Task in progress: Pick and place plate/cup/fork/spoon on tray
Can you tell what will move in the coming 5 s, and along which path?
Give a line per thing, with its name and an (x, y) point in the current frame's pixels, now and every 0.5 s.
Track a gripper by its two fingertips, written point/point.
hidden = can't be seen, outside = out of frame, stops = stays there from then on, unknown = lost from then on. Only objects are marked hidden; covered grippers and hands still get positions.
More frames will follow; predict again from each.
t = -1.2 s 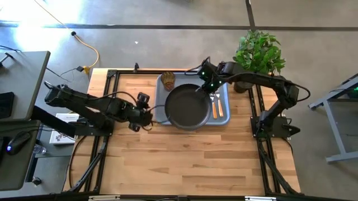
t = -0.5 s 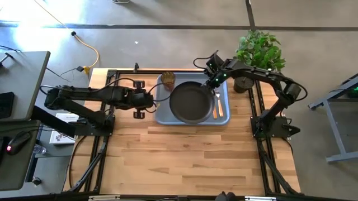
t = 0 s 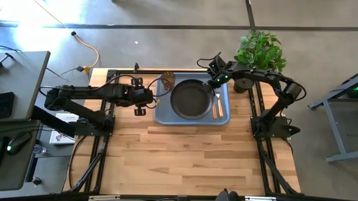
robot's left gripper: (146, 92)/(146, 97) (146, 91)/(146, 97) (142, 84)/(143, 90) (139, 79)/(140, 84) (139, 77)/(141, 82) (140, 77)/(141, 83) (140, 77)/(141, 83) (145, 87)/(147, 92) (158, 89)/(159, 94) (149, 101)/(150, 106) (144, 112)/(144, 117)
robot's right gripper: (207, 89)/(207, 89) (206, 89)/(206, 89) (206, 91)/(206, 91) (206, 94)/(206, 94) (206, 97)/(206, 97) (205, 97)/(207, 97) (204, 95)/(207, 95) (198, 93)/(201, 92) (186, 93)/(187, 90) (181, 96)/(182, 94) (180, 92)/(179, 90)

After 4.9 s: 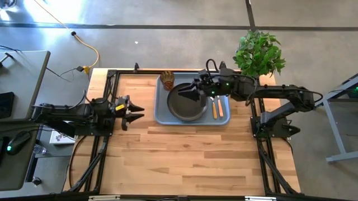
robot's right gripper: (179, 93)/(179, 91) (181, 91)/(180, 89) (215, 90)/(213, 86) (228, 98)/(228, 95) (228, 107)/(228, 104) (225, 109)/(225, 106) stops

